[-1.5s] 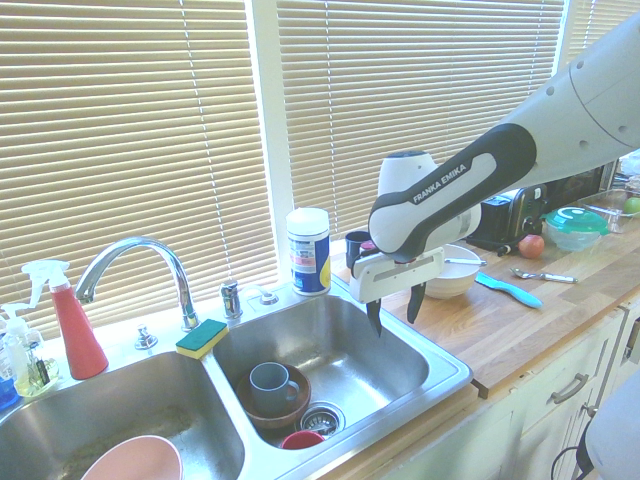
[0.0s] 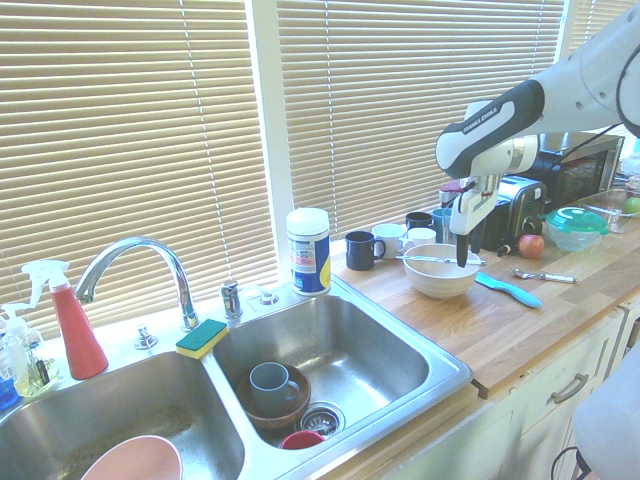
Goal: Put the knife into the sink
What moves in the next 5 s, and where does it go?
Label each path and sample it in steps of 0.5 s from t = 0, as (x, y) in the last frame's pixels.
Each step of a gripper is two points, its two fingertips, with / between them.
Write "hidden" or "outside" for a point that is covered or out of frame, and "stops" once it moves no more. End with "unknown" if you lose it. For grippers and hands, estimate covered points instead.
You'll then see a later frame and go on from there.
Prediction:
silver table knife: (442, 260) (442, 260) (442, 260) (442, 258) (442, 255) (420, 255) (372, 258) (338, 319) (332, 364) (331, 381) (330, 398)
robot gripper: (461, 267)/(475, 254) (452, 267)/(465, 255) (449, 267)/(461, 256) (451, 268)/(459, 260) (453, 268)/(459, 263) (427, 269)/(434, 265) (374, 272)/(384, 268) (336, 329)/(346, 326) (329, 375)/(339, 370) (328, 391)/(338, 386) (327, 407)/(336, 403)

